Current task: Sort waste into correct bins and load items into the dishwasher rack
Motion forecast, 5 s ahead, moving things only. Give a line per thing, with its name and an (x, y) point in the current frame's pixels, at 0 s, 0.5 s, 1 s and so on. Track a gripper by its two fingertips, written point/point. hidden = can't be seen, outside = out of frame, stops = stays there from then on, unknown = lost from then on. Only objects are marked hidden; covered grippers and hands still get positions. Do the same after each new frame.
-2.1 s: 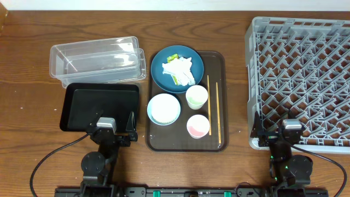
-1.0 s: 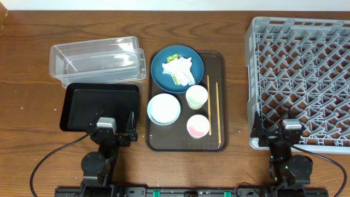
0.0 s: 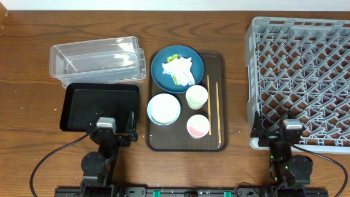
crumpled white napkin: (179, 71) (179, 71) (179, 71) (179, 71) (179, 71) (179, 71) (181, 71) (176, 67) (145, 54) (109, 65) hidden
robot's left gripper: (103, 112)/(131, 114) (106, 118)/(133, 117) (104, 120)/(132, 116) (121, 89)/(146, 87) (163, 59)/(184, 61) (174, 76)/(187, 78) (177, 77)/(185, 78) (178, 73)/(179, 73) (130, 47)/(130, 47) (95, 50)/(113, 44) (147, 59)/(165, 60)

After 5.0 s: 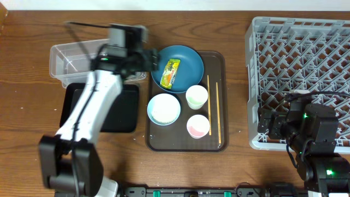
yellow-green wrapper: (170, 73) (171, 72) (163, 64) (136, 50) (110, 36) (106, 48) (104, 59) (104, 59) (104, 59) hidden (104, 59)
robot's left gripper: (144, 57)/(161, 58) (165, 74)/(180, 77) (170, 78)/(171, 78) (158, 57)/(158, 57) (108, 54)/(112, 54) (105, 55)/(121, 54) (106, 48)/(116, 47) (106, 62)/(113, 61) (104, 45)/(116, 44) (148, 90)/(162, 91) (180, 118)/(192, 122)

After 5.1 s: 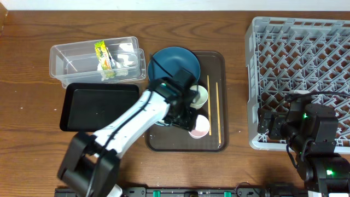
pale pink cup: (198, 126) (197, 124) (201, 98) (210, 88) (217, 94) (218, 95) (219, 94) (223, 92) (283, 86) (329, 93) (347, 114)
robot's left gripper: (184, 123)/(197, 128) (191, 129)/(191, 129) (185, 85)/(186, 85) (202, 89)/(202, 89) (211, 96)/(211, 96) (211, 96)/(211, 96) (210, 96)/(211, 96) (180, 99)/(191, 98) (127, 89)/(141, 86) (123, 90)/(137, 86) (123, 91)/(137, 88)
robot's right gripper: (259, 110)/(290, 111) (260, 110)/(291, 112) (258, 104)/(289, 107) (222, 113)/(236, 95) (220, 110)/(228, 91) (221, 110)/(225, 93) (221, 108)/(225, 95) (226, 100)/(235, 93) (273, 86)/(290, 87) (341, 90)/outside outside

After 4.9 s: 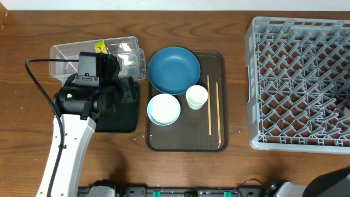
pale green cup: (197, 97) (197, 97) (197, 97) (197, 97) (196, 100) (201, 92) (208, 80) (215, 79) (222, 81) (278, 74) hidden
robot's left gripper: (123, 90)/(137, 87) (123, 91)/(137, 88) (126, 84)/(143, 82) (169, 84)/(184, 86) (189, 99)/(190, 99) (188, 85)/(188, 85) (197, 75)/(197, 74) (207, 82)/(207, 82) (199, 85)/(206, 84) (141, 96)/(157, 95) (132, 93)/(148, 91)
robot's right gripper: outside (349, 105)/outside (341, 88)/outside (284, 86)/(311, 99) (281, 87)/(309, 98) (276, 87)/(305, 95) (229, 92)/(238, 78) (214, 94)/(216, 79) (215, 91)/(219, 81) (277, 75)/(294, 77) outside

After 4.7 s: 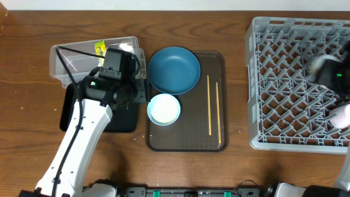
light blue bowl: (164, 109) (164, 109) (164, 109) (164, 109) (164, 109) (164, 109) (164, 109) (162, 111) (154, 113) (125, 102) (117, 98)
white rice: (164, 111) (164, 111) (164, 111) (164, 111) (164, 111) (164, 111) (164, 111) (163, 113) (155, 114) (124, 105) (115, 106)
robot's left gripper: (133, 92)/(149, 91) (131, 93)/(148, 92) (131, 93)/(148, 92) (131, 93)/(148, 92) (131, 94)/(149, 92) (139, 94)/(157, 94) (173, 108)/(188, 111) (179, 117)/(180, 117) (174, 117)/(174, 118) (135, 94)/(136, 94) (116, 89)/(116, 88)
robot's right gripper: (324, 74)/(343, 82) outside outside outside (308, 64)/(333, 79) (252, 71)/(281, 73) (254, 77)/(284, 80) (254, 79)/(284, 82) stops

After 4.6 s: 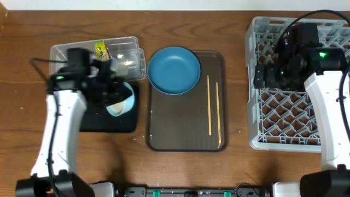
light blue bowl: (118, 99) (116, 98) (115, 97) (114, 94) (112, 95) (122, 99) (151, 105) (179, 112) (190, 119) (193, 114) (193, 114)
white rice: (116, 103) (114, 107) (112, 112) (110, 114) stops
robot's left gripper: (128, 92)/(129, 92) (113, 87)/(113, 87) (108, 85)/(108, 85) (108, 87)/(108, 86) (105, 85)/(105, 85) (109, 89)/(109, 88) (152, 101)/(153, 101) (197, 116)/(198, 116) (186, 110)/(195, 113) (130, 102)/(144, 99) (118, 104)/(132, 99)
robot's right gripper: (255, 81)/(285, 84) (255, 82)/(285, 84) (255, 82)/(285, 84) (255, 82)/(285, 84) (255, 82)/(285, 84) (255, 82)/(285, 84) (255, 83)/(285, 84) (255, 83)/(285, 84) (248, 82)/(277, 84) (219, 92)/(243, 89) (199, 111)/(212, 108)

